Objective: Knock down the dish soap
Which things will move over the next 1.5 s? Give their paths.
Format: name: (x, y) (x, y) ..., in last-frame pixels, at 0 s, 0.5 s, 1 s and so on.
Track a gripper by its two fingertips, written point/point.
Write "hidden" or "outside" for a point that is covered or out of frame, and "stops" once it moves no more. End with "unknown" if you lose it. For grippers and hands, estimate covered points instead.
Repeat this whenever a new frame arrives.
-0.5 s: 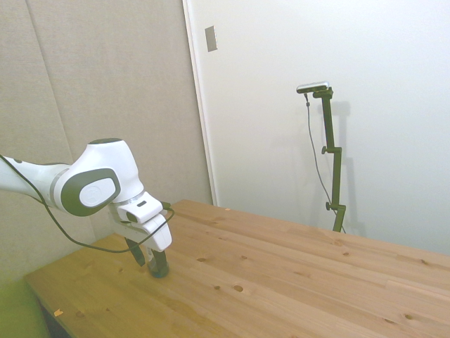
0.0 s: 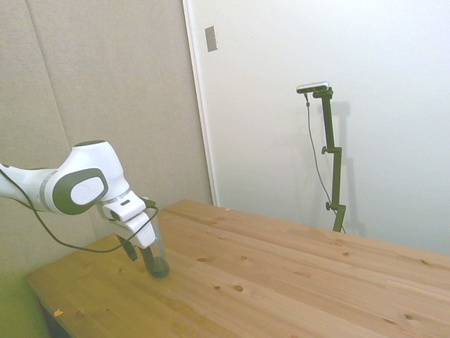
clear dish soap bottle: (153, 239) (153, 239) (153, 239) (162, 236)
gripper: (151, 267)/(136, 258) (129, 247)/(120, 239) (134, 229)/(129, 225) (157, 217)/(156, 217)

